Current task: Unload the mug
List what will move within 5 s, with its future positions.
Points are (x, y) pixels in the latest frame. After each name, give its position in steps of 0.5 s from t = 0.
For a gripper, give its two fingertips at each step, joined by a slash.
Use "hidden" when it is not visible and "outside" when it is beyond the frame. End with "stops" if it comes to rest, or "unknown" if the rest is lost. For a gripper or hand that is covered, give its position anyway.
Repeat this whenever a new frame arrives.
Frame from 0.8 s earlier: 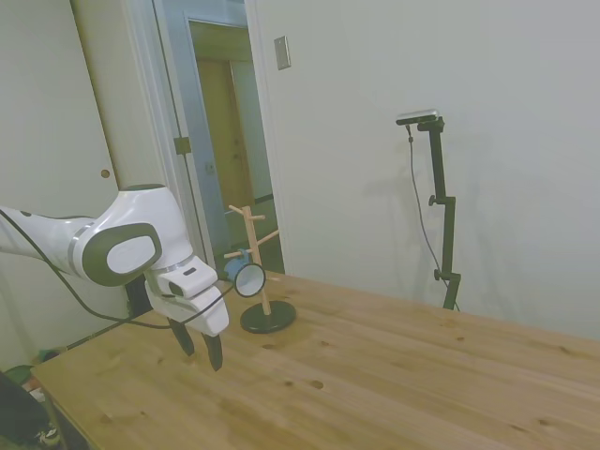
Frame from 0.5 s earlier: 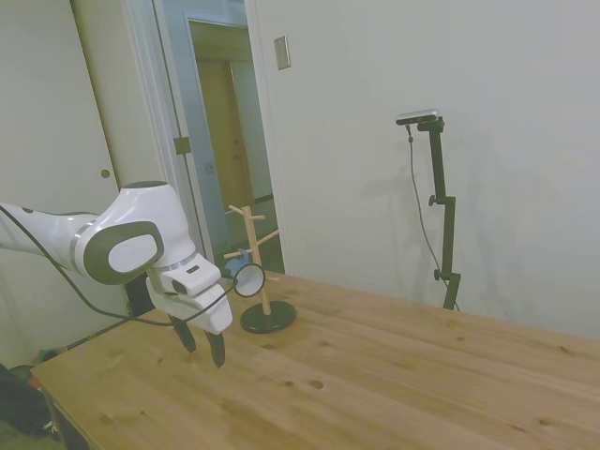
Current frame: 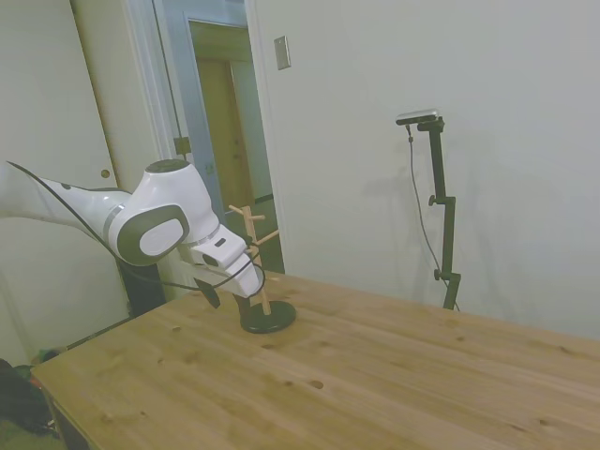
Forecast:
gripper: (245, 318)/(218, 306) (258, 297)/(230, 286) (250, 294)/(221, 285) (252, 286)/(222, 279) (250, 286)/(219, 279) (242, 278)/(212, 272) (250, 282)/(220, 275) (241, 281)/(219, 276) (236, 280)/(227, 278) (233, 278)/(233, 278) (233, 274)/(232, 274)

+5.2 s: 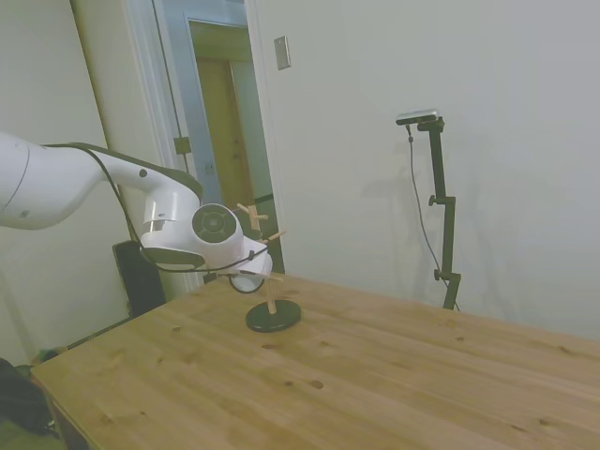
blue enamel mug: (244, 271) (239, 270) (232, 273) (222, 277) (201, 276) (198, 302) (239, 325) (298, 336) (336, 355) (344, 361) (350, 364)
gripper: (231, 275)/(231, 275) (226, 274)/(226, 274) (220, 272)/(219, 272) (208, 266)/(208, 266) (185, 270)/(184, 270) (189, 295)/(188, 295) (229, 313)/(229, 313) (290, 325)/(289, 325) (326, 340)/(326, 340) (334, 347)/(334, 347) (335, 349)/(334, 349)

